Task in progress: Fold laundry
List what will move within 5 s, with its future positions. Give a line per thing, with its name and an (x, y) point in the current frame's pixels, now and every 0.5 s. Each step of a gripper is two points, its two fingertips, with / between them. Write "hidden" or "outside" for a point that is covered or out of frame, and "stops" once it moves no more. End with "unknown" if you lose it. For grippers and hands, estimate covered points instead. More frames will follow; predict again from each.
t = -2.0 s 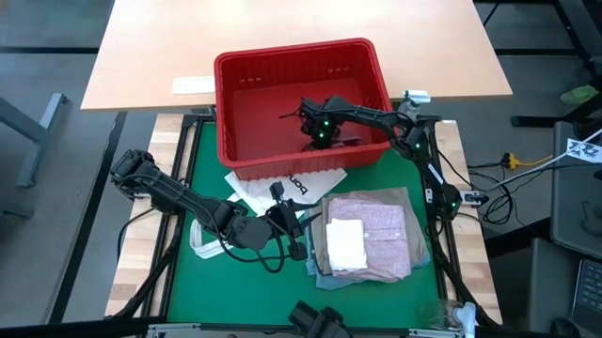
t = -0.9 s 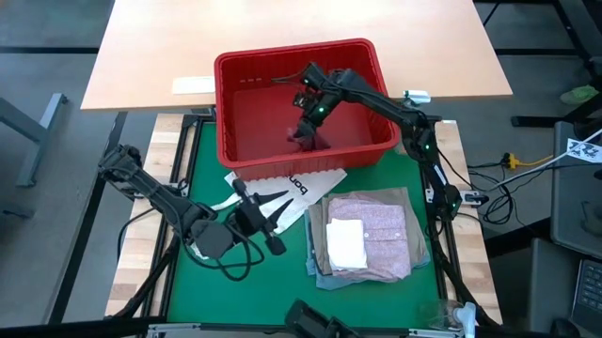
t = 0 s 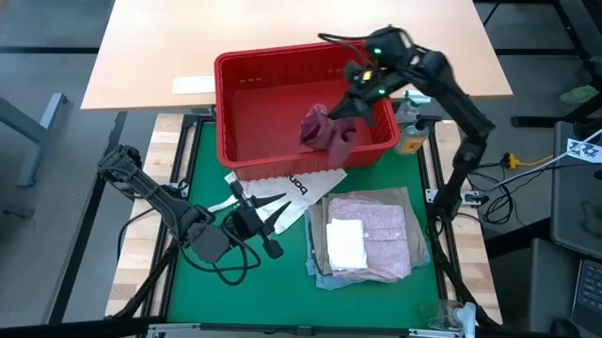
maroon cloth: (328, 133) (345, 161) (352, 176) (352, 187) (354, 194) (357, 199) (361, 203) (351, 226) (353, 253) (365, 271) (351, 248)
robot's left gripper: (288, 195)/(292, 201) (304, 181)/(308, 190) (316, 189)/(321, 203) (322, 199)/(327, 211) (327, 204)/(331, 217) (330, 195)/(335, 207) (336, 229)/(336, 230) (323, 276)/(323, 276) (316, 292)/(316, 292) (325, 302)/(325, 302) (319, 287)/(319, 287)
robot's right gripper: (326, 118)/(326, 118) (354, 140)/(354, 140) (363, 162)/(363, 162) (364, 173)/(364, 173) (363, 175)/(363, 175) (362, 172)/(361, 172) (374, 167)/(374, 167) (383, 189)/(383, 189) (393, 228)/(393, 228) (408, 258)/(408, 258) (384, 225)/(384, 225)

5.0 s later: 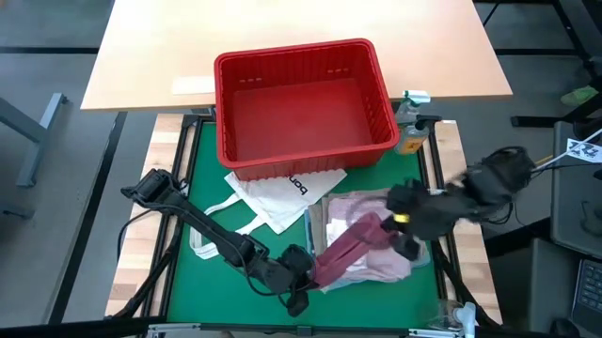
maroon cloth: (351, 248) (353, 261) (360, 274) (361, 260) (362, 250) (360, 244) stops
robot's left gripper: (319, 287)/(319, 287) (318, 294)/(318, 294) (318, 295)/(318, 296) (313, 286)/(313, 286) (309, 267)/(310, 268) (309, 263)/(311, 273) (307, 255)/(308, 264) (335, 207)/(337, 216) (352, 205)/(353, 213) (354, 202)/(355, 209) (352, 196)/(352, 196)
robot's right gripper: (384, 225)/(384, 225) (387, 242)/(387, 242) (402, 279)/(402, 279) (391, 241)/(391, 241) (379, 209)/(379, 209) (375, 207)/(375, 207) (375, 207)/(375, 207) (376, 212)/(376, 212) stops

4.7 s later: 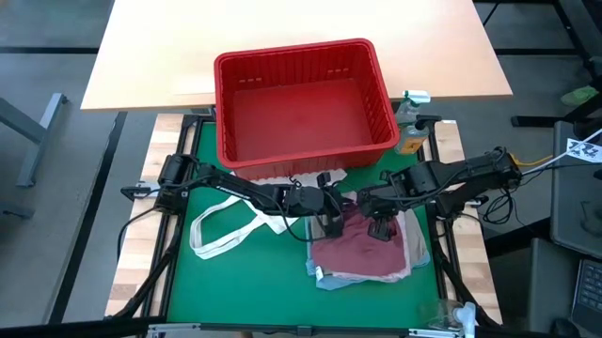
maroon cloth: (360, 243) (358, 237) (356, 233) stops
robot's left gripper: (354, 202)/(354, 204) (349, 191)/(349, 191) (336, 187)/(337, 187) (338, 192)/(338, 192) (337, 192)/(340, 200) stops
robot's right gripper: (372, 213)/(372, 212) (372, 216)/(373, 212) (385, 226)/(387, 218) (398, 252)/(400, 244) (400, 267)/(403, 259) (399, 266)/(404, 260) (403, 271)/(409, 265) (409, 268)/(415, 263) (401, 263)/(407, 258) (395, 260)/(401, 256) (405, 256)/(406, 255)

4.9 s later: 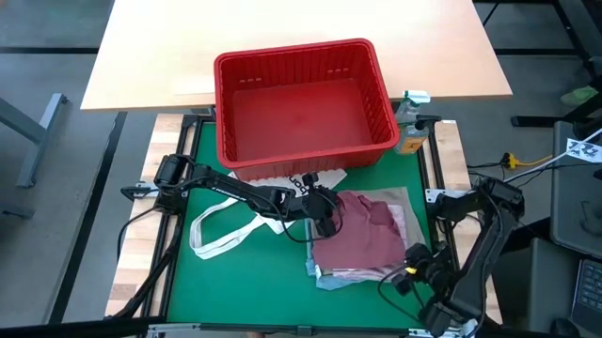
maroon cloth: (357, 232) (360, 233) (362, 234) (364, 236) (364, 236) (364, 236) (364, 236) (364, 236) (364, 235) (365, 236) (360, 244)
robot's left gripper: (337, 194)/(340, 202) (337, 194)/(340, 202) (338, 194)/(341, 202) (338, 186)/(341, 194) (343, 208)/(343, 217) (342, 212)/(342, 221) (341, 212)/(341, 221) (340, 219)/(340, 228) (338, 226)/(337, 235) (334, 231)/(333, 240) (334, 231)/(333, 240)
robot's right gripper: (404, 254)/(405, 253) (423, 267)/(423, 266) (420, 269)/(425, 265) (418, 271)/(428, 262) (395, 250)/(402, 239) (373, 196)/(380, 184) (364, 194)/(368, 183) (367, 203)/(369, 192) (367, 201)/(368, 200) (367, 204)/(367, 203) (381, 239)/(381, 238)

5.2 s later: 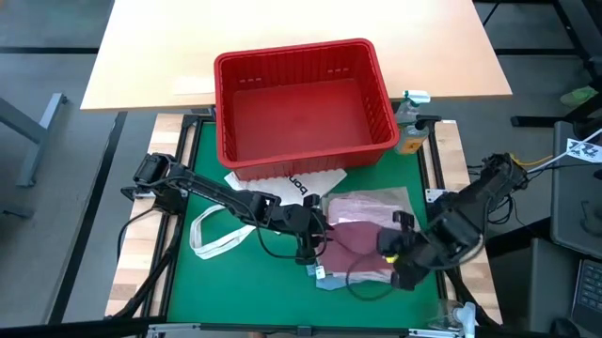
robot's left gripper: (334, 231)/(333, 240) (333, 237)/(332, 246) (330, 249)/(329, 258) (335, 249)/(333, 259) (339, 249)/(338, 259) (343, 246)/(342, 255) (338, 239)/(338, 248) (333, 235)/(333, 243) (322, 240)/(322, 247) stops
robot's right gripper: (381, 252)/(381, 252) (379, 270)/(379, 269) (379, 271)/(379, 269) (391, 266)/(392, 255) (397, 257)/(398, 246) (394, 239)/(396, 230) (404, 239)/(406, 230) (406, 241)/(408, 232) (406, 256)/(408, 246) (412, 278)/(412, 267) (412, 273)/(413, 263)

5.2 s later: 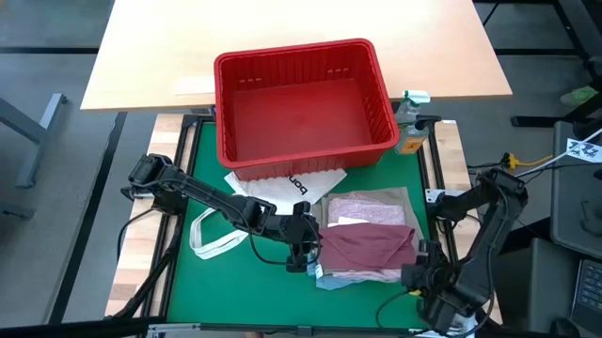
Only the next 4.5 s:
maroon cloth: (366, 247) (366, 247) (366, 247) (366, 247) (367, 247) (368, 247) (361, 246) (354, 246) stops
robot's left gripper: (323, 239)/(322, 246) (326, 237)/(326, 243) (327, 233)/(327, 239) (327, 233)/(327, 240) (327, 233)/(327, 240) (327, 233)/(327, 240) (327, 233)/(327, 240) (327, 233)/(327, 240) (330, 234)/(330, 241) (333, 245)/(333, 256)
robot's right gripper: (413, 276)/(414, 266) (412, 253)/(414, 243) (417, 231)/(422, 224) (412, 233)/(417, 227) (408, 235)/(413, 229) (405, 239)/(406, 238) (385, 230)/(385, 230) (354, 224)/(354, 223) (344, 228)/(344, 228) (344, 228)/(344, 228)

